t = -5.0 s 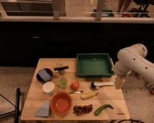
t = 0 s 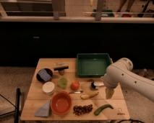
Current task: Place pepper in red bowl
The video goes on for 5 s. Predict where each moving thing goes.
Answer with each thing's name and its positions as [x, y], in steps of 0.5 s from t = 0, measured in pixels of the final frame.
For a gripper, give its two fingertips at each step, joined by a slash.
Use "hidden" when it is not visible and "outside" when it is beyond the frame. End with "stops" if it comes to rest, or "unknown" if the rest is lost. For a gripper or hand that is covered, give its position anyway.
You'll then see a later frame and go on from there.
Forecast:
green chili pepper: [103, 108] [103, 108] [103, 108] [103, 108] [103, 108] [103, 108] [103, 108] [103, 107] [103, 103] [103, 100] [104, 96]
robot's right gripper: [109, 98]/[103, 80] [110, 102]/[102, 84] [109, 108]/[100, 90] [108, 112]/[99, 95] [107, 115]/[98, 97] [106, 116]/[97, 98] [104, 114]/[99, 104] [102, 110]/[101, 109] [103, 107]/[103, 106] [104, 99]/[104, 98] [103, 97]/[103, 96]

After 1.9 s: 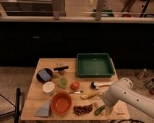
green chili pepper: [103, 108] [103, 108] [103, 108] [103, 108] [103, 104] [103, 100] [104, 97] [101, 96] [97, 97] [94, 97] [90, 97]
robot's right gripper: [108, 115]/[98, 97] [106, 116]/[97, 98] [105, 115]/[98, 102] [103, 111]/[101, 108] [103, 108]/[102, 107] [104, 101]/[103, 100] [105, 96]/[104, 95] [99, 95]/[99, 94] [94, 95]/[93, 94] [88, 95]/[88, 94] [84, 96]/[84, 95]

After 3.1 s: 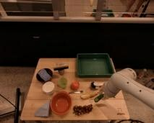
green chili pepper: [104, 96] [100, 96] [96, 97] [93, 97] [89, 97] [86, 98] [82, 98] [78, 98] [75, 99] [71, 99] [68, 99]
robot's right gripper: [103, 97]/[103, 96] [99, 95]/[98, 94] [93, 95]/[93, 94] [87, 95]/[87, 94] [83, 97]/[82, 96] [80, 98]/[79, 97] [76, 99]/[76, 98] [73, 100]/[72, 99] [72, 100]/[71, 99] [70, 100]/[69, 99] [68, 100]/[67, 99]

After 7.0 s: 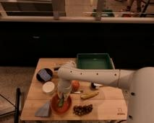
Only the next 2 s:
robot's right gripper: [63, 100]/[62, 99] [66, 101]/[59, 98] [70, 103]/[55, 96] [70, 102]/[54, 95] [73, 97]/[58, 90]

